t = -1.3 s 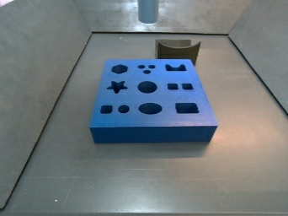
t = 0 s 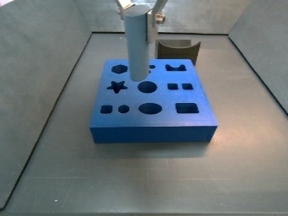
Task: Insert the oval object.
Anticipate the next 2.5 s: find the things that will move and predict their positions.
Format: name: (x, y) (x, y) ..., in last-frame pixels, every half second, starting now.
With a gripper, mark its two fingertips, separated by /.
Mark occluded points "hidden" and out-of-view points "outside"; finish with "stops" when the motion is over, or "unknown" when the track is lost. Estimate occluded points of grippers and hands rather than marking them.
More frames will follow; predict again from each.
light blue oval peg: (138, 43) (139, 51) (137, 70) (141, 85) (150, 89) (152, 88)
robot gripper: (153, 41)/(128, 36) (153, 53)/(130, 46) (147, 74)/(132, 64) (147, 89)/(138, 76) (155, 92)/(146, 79) (156, 92)/(148, 78)

